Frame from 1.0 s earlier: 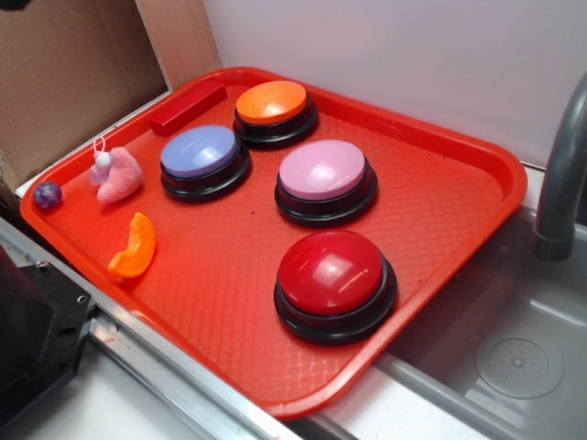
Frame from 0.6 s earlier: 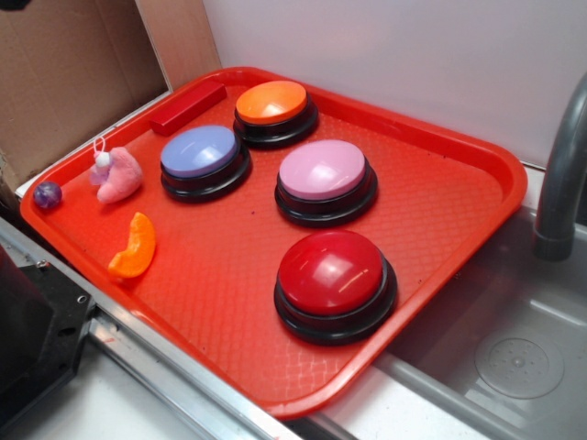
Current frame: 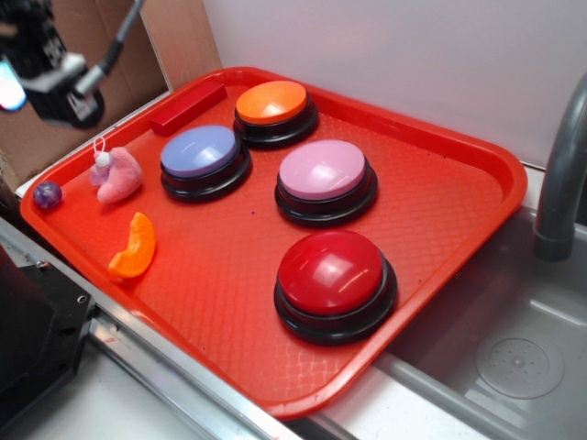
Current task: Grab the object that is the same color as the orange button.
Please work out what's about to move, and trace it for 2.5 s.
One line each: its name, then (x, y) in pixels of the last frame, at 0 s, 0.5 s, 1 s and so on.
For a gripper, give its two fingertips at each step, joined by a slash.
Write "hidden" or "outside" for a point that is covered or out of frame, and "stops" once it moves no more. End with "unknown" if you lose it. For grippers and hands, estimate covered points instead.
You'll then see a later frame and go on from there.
orange toy fruit slice: (136, 249) (136, 249) (136, 249) (144, 254) (120, 250) (121, 199)
robot's right gripper: (19, 102)/(80, 111) (48, 194)/(114, 194) (88, 238)/(153, 240) (123, 262)/(184, 270) (129, 261)/(160, 265) (137, 185)/(166, 190)

